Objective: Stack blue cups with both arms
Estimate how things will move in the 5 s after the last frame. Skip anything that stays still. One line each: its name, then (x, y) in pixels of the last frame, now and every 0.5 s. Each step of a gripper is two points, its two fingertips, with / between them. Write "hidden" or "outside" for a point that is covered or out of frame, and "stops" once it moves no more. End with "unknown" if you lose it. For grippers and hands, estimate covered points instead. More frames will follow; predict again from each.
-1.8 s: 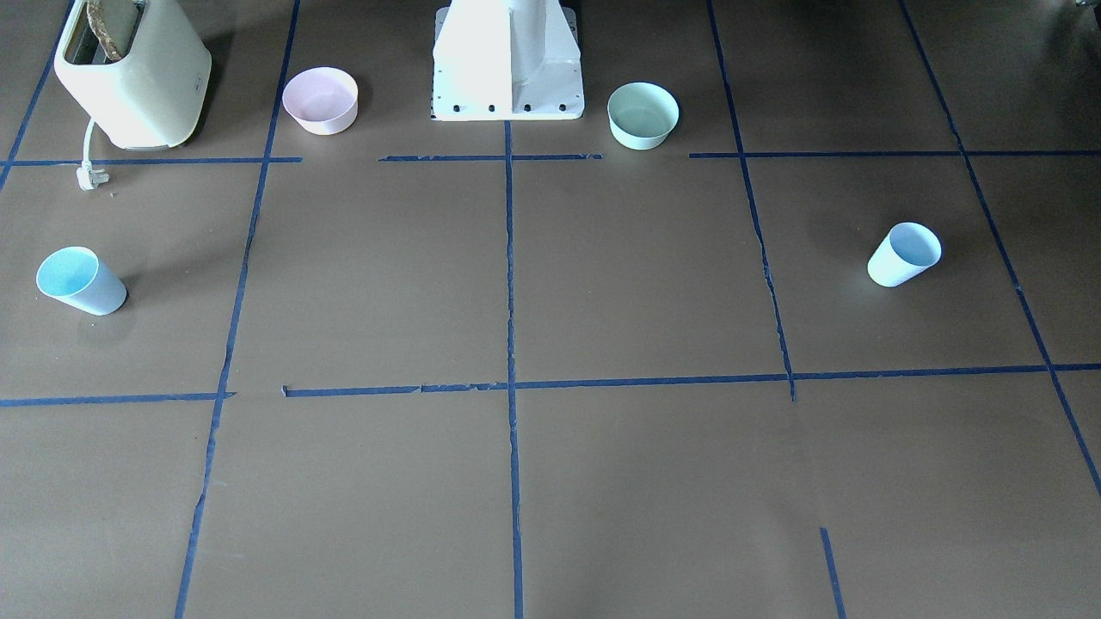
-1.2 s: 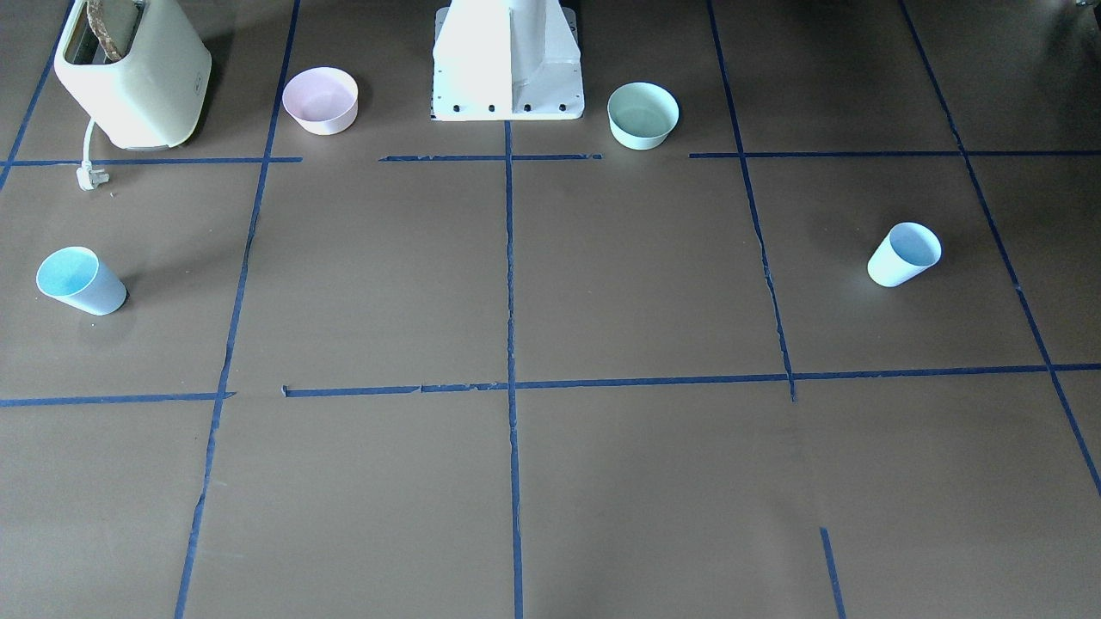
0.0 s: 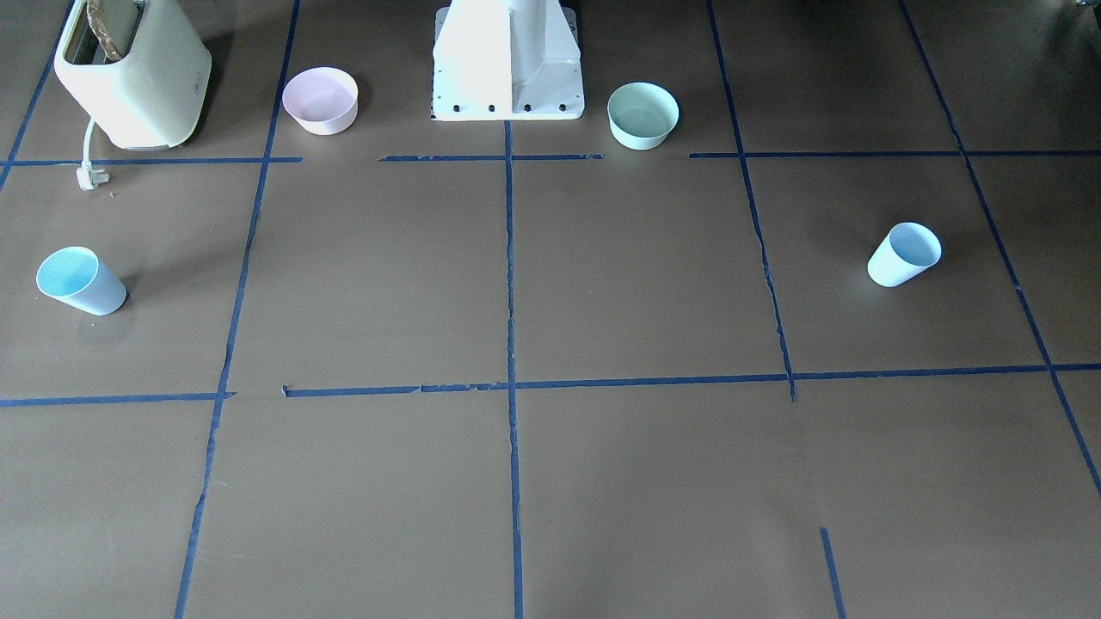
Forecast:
light blue cup: (903, 254) (903, 254) (903, 254) (903, 254) (903, 254) (903, 254) (864, 244) (782, 223) (700, 202) (589, 218) (507, 241)
robot's left gripper: outside outside/(1045, 203) (1019, 217)/(964, 214) (983, 235)/(930, 234) (961, 241)/(909, 241) (948, 246)/(902, 246) (922, 253)/(911, 253) (885, 232)/(883, 232) (763, 203)/(761, 203) (576, 205)/(574, 205) (528, 240)/(526, 240)

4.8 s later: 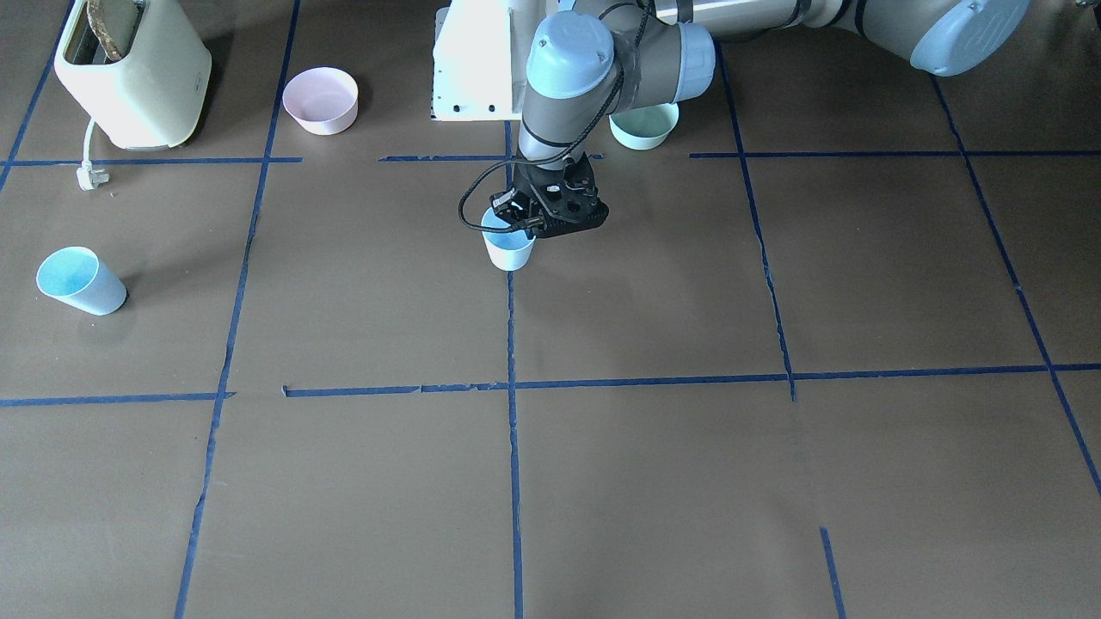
robot's left gripper: (534, 232)/(532, 232) (525, 248)/(523, 248) (528, 251)/(525, 252) (546, 247)/(513, 254) (569, 219)/(511, 231) (650, 180)/(588, 187) (764, 145)/(698, 148) (843, 132)/(774, 135) (877, 131)/(806, 134) stops
robot's right gripper: outside outside outside outside outside outside outside (19, 257)/outside (65, 269)/(5, 270) (77, 274)/(18, 273) (91, 275)/(37, 274)

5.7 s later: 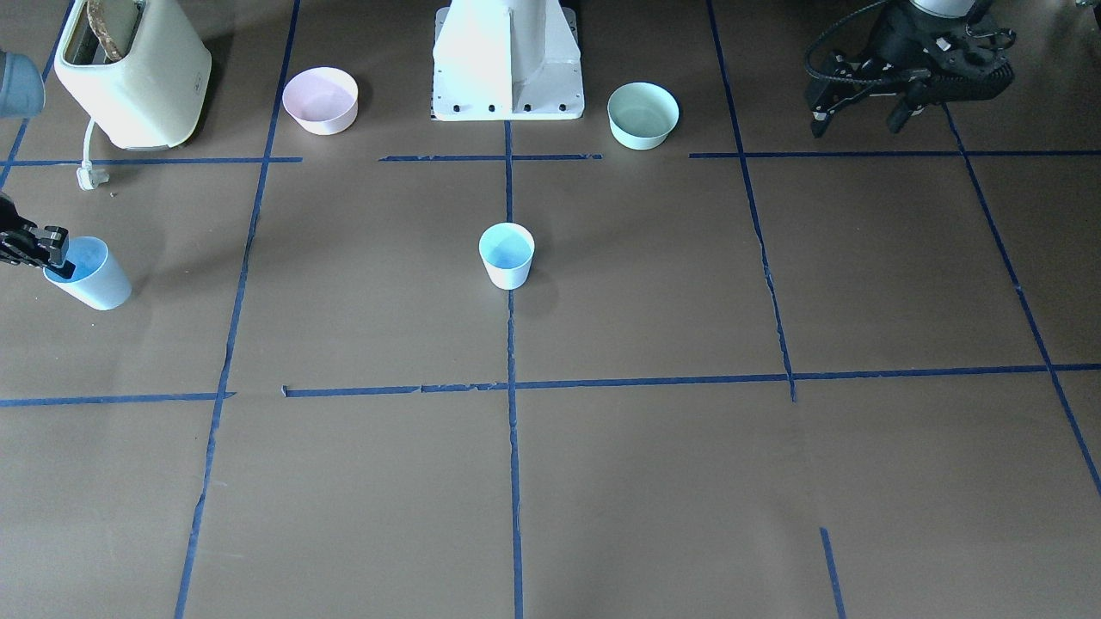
light blue cup: (88, 273) (141, 258) (243, 237) (373, 213) (454, 209) (511, 215) (507, 217) (506, 225) (506, 235) (506, 245) (506, 249)
robot's left gripper: (886, 130)/(816, 134) (945, 141)/(870, 144) (1039, 177)/(960, 178) outside/(1048, 217) outside/(1059, 231) outside/(1059, 231) outside/(1059, 231) outside/(1059, 231) outside/(1058, 230) outside/(1061, 229) outside/(1077, 229)
robot's right gripper: (76, 278)/(74, 279) (113, 264)/(111, 264) (259, 236)/(257, 236) (421, 203)/(419, 203) (476, 205)/(474, 205) (492, 216)/(489, 216) (487, 219)/(485, 219) (503, 219)/(458, 216) (489, 222)/(424, 217) (386, 230)/(316, 226) (199, 258)/(119, 260)

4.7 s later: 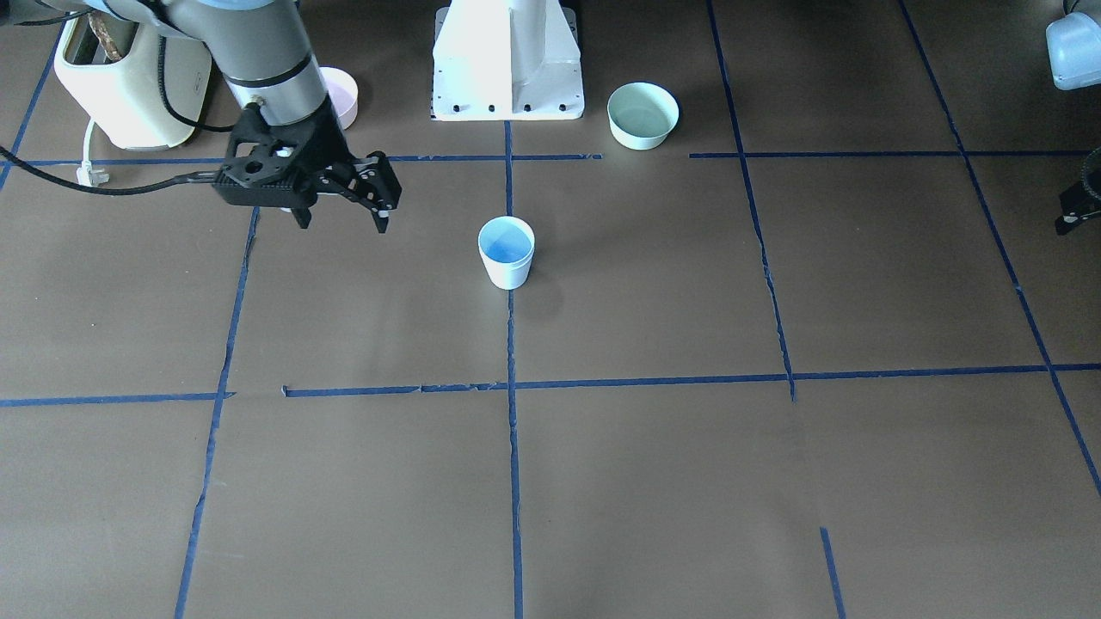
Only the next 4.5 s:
robot's left gripper: outside/(1062, 229) outside/(1099, 229) outside outside stops
robot's right gripper: (328, 241)/(255, 239) (116, 263)/(34, 269) outside outside outside outside stops

